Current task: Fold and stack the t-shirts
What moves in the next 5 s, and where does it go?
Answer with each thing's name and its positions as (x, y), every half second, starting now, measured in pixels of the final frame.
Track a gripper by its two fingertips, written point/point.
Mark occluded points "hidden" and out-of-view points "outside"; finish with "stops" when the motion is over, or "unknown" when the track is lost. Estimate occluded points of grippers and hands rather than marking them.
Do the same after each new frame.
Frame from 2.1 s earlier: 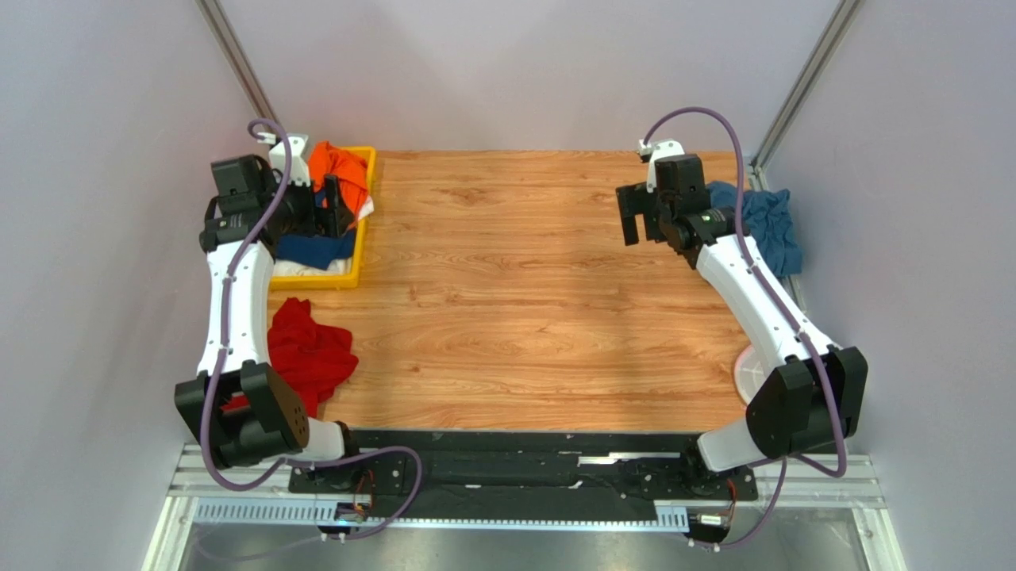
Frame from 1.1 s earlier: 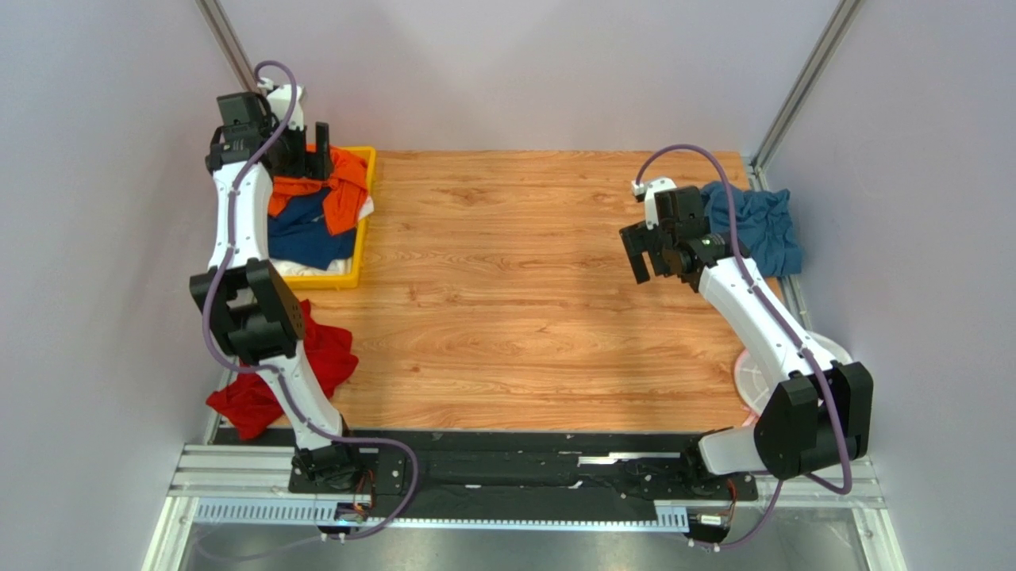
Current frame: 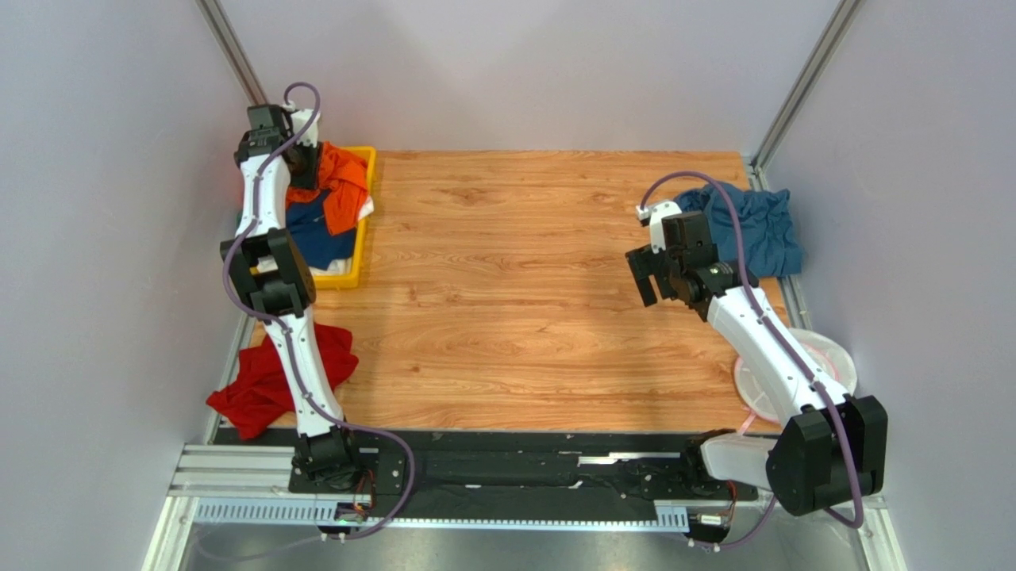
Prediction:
orange t-shirt: (325, 184) (331, 182) (367, 188) (434, 220) (507, 277) (528, 289) (532, 297) stops
robot's left gripper: (307, 184)/(319, 186) (324, 175)/(324, 175) (392, 152)/(392, 152) (483, 206)/(483, 206) (548, 264)/(548, 264) (581, 245)/(592, 267) (524, 221)/(544, 254) (409, 239)/(435, 263) (391, 239)/(418, 260) (388, 244)/(413, 262) (387, 247)/(411, 264)
robot's right gripper: (650, 289)/(691, 274) (645, 297)/(683, 282) (646, 301)/(683, 285) (651, 288)/(689, 272) (654, 291)/(692, 275) (655, 299)/(694, 282) (641, 311)/(675, 293) (567, 343)/(578, 320) (531, 338)/(539, 314) (528, 345)/(534, 324) (527, 335)/(527, 335)

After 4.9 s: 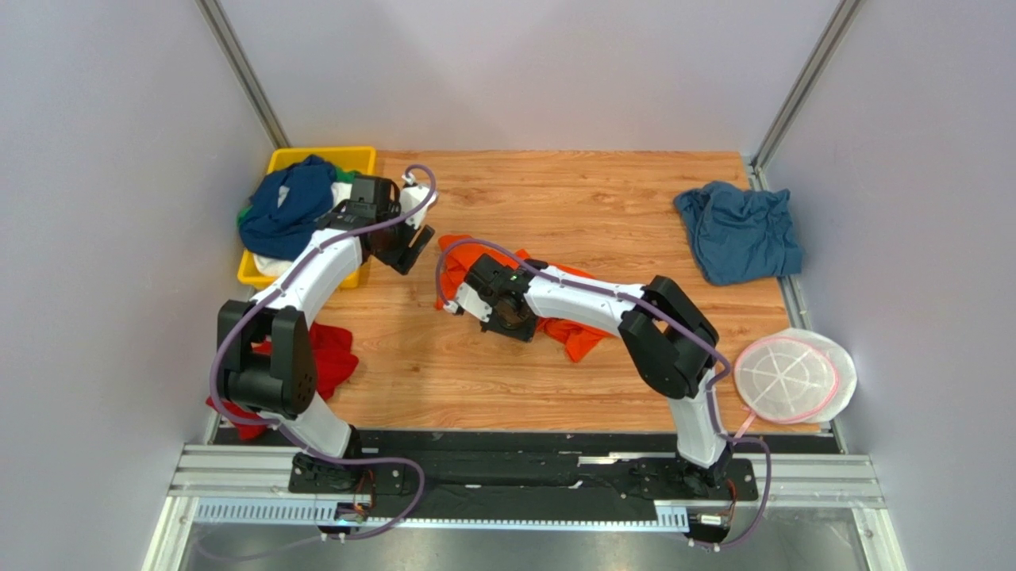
orange t-shirt: (532, 297) (535, 294) (542, 289) (552, 286) stops
robot's left gripper: (387, 246)/(412, 263) (392, 245)/(415, 262) (402, 242)/(424, 257) (438, 252)/(454, 267) (448, 250)/(463, 264) (455, 246)/(469, 259) (459, 238)/(473, 250) (462, 223)/(476, 235) (434, 233)/(448, 246) (426, 274)/(438, 288) (441, 291)/(453, 304)
robot's right gripper: (525, 336)/(526, 334) (550, 308)/(550, 308) (583, 279)/(583, 279) (620, 236)/(620, 236) (638, 222)/(638, 222) (639, 232)/(639, 232) (643, 241)/(643, 241) (644, 250)/(644, 250) (646, 261)/(646, 261) stops

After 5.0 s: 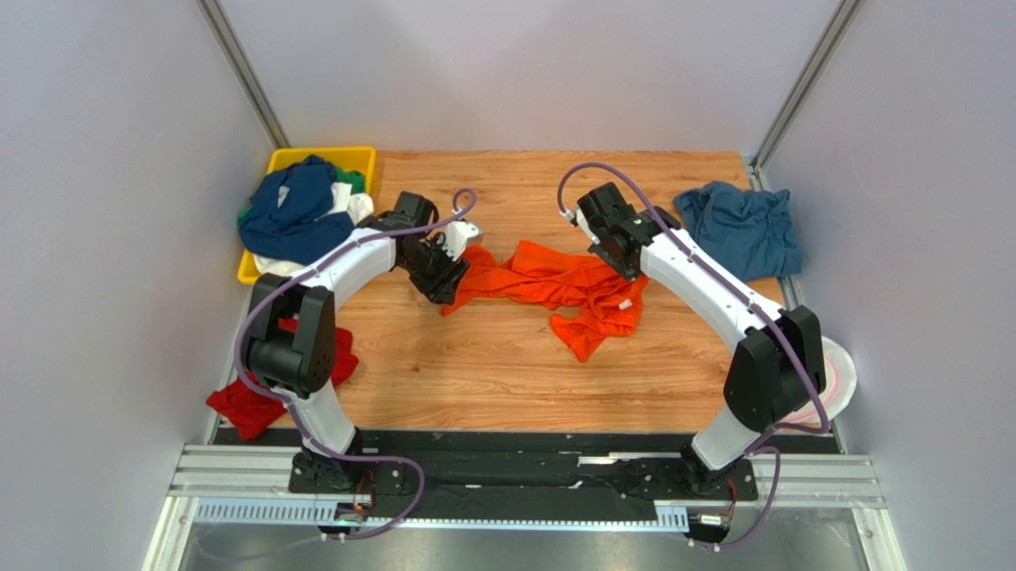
orange t-shirt: (554, 287) (554, 287) (554, 287) (556, 285) (557, 266) (548, 220) (548, 261) (543, 307) (543, 297) stops
robot's left gripper: (441, 289)/(453, 303) (439, 298)/(451, 312) (439, 305)/(449, 316) (453, 314)/(453, 314) (424, 209)/(424, 209) (391, 151)/(391, 151) (349, 183)/(349, 183) (393, 174)/(393, 174) (425, 226)/(425, 226) (433, 223)/(433, 223) (433, 230)/(433, 230)
robot's right gripper: (643, 265)/(643, 265) (644, 265)/(644, 265) (644, 266)/(644, 266) (646, 265)/(646, 265) (665, 165)/(665, 165) (704, 123)/(704, 123) (757, 154)/(757, 154) (687, 183)/(687, 183) (631, 236)/(644, 223) (595, 315)/(606, 296) (582, 381)/(588, 362)

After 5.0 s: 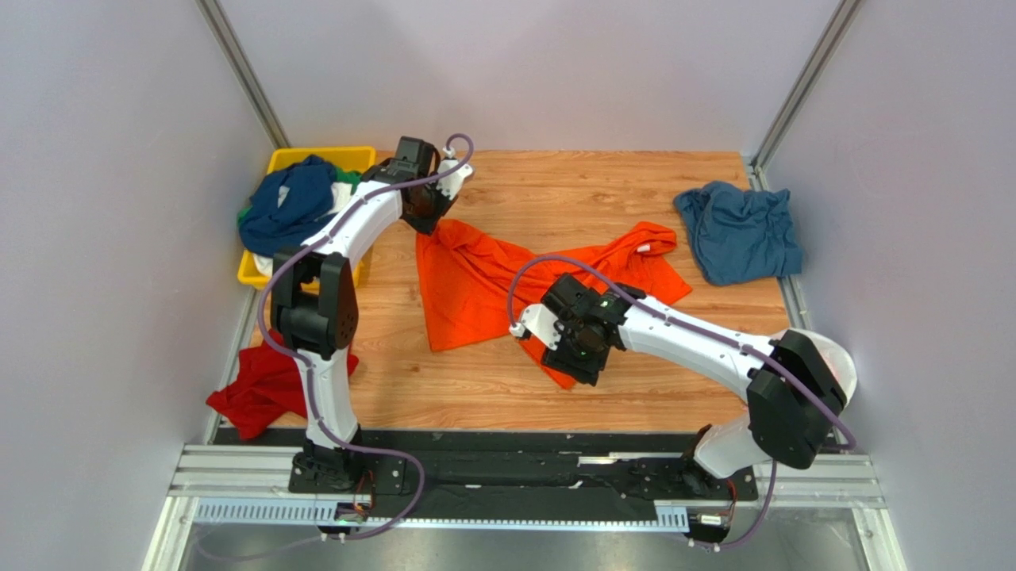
orange t-shirt: (543, 297) (543, 297) (543, 297) (540, 288) (531, 261) (526, 213) (577, 222) (571, 305) (542, 327) stops
robot's left gripper: (433, 230)/(433, 230) (432, 235)/(432, 235) (430, 241)/(430, 241) (428, 237)/(428, 237) (401, 181)/(401, 181) (353, 118)/(353, 118) (339, 173)/(339, 173) (388, 215)/(388, 215) (426, 243)/(426, 243) (419, 207)/(437, 222) (426, 211)/(442, 227)
robot's right gripper: (581, 382)/(587, 363) (565, 393)/(569, 375) (563, 392)/(566, 380) (572, 357)/(572, 357) (656, 180)/(656, 180) (705, 101)/(705, 101) (816, 101)/(816, 101) (696, 144)/(696, 144) (626, 207)/(626, 207) (622, 213)/(622, 213) (623, 222)/(623, 222)

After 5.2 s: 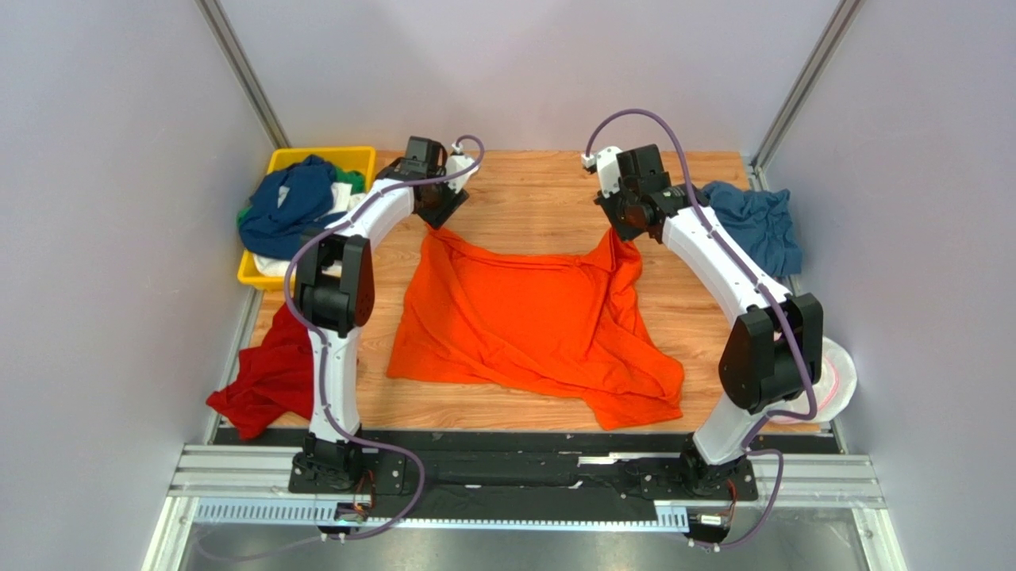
orange t-shirt: (535, 327) (535, 327) (535, 327) (535, 327) (535, 327) (534, 324) (531, 310) (534, 296) (551, 304) (548, 244) (556, 208)
robot's left gripper: (427, 207)/(443, 222) (426, 216)/(442, 227) (422, 217)/(439, 226) (426, 221)/(442, 228) (428, 225)/(437, 228) (434, 228)/(434, 228) (415, 178)/(415, 178) (388, 199)/(388, 199) (357, 230)/(357, 230) (371, 153)/(371, 153) (324, 137)/(324, 137)
robot's right gripper: (623, 228)/(623, 228) (622, 233)/(622, 233) (621, 241)/(621, 241) (621, 245)/(621, 245) (619, 249)/(619, 249) (620, 251)/(620, 251) (645, 193)/(645, 193) (691, 207)/(691, 207) (729, 211)/(729, 211) (723, 94)/(723, 94) (816, 76)/(816, 76)

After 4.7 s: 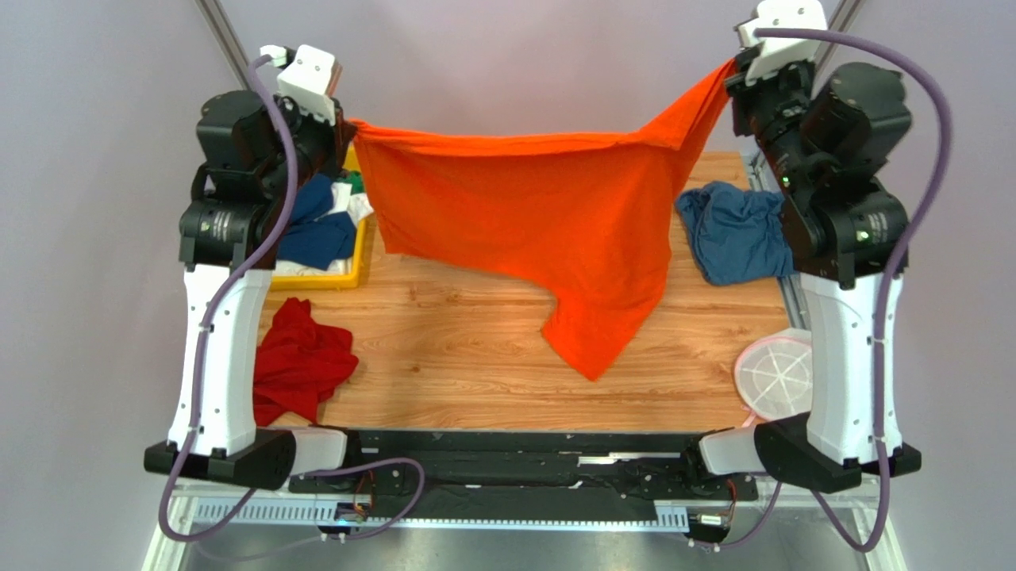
orange t-shirt: (540, 211) (571, 205) (542, 273) (520, 196) (538, 120) (539, 226) (535, 250) (530, 270) (525, 279) (520, 285) (516, 289)
robot's left gripper: (352, 125)/(352, 125) (303, 167)/(303, 167) (285, 144)/(285, 144) (362, 85)/(362, 85) (344, 92)/(344, 92) (390, 254)/(390, 254) (382, 286)/(382, 286) (376, 318)/(376, 318) (371, 338)/(371, 338) (367, 351)/(367, 351) (363, 356)/(363, 356)
robot's right gripper: (746, 62)/(746, 62) (858, 133)/(858, 133) (824, 140)/(824, 140) (752, 58)/(752, 58) (756, 101)/(756, 101) (685, 257)/(685, 257) (672, 297)/(672, 297) (668, 323)/(668, 323) (660, 361)/(660, 361) (659, 372)/(659, 372) (655, 386)/(660, 378)

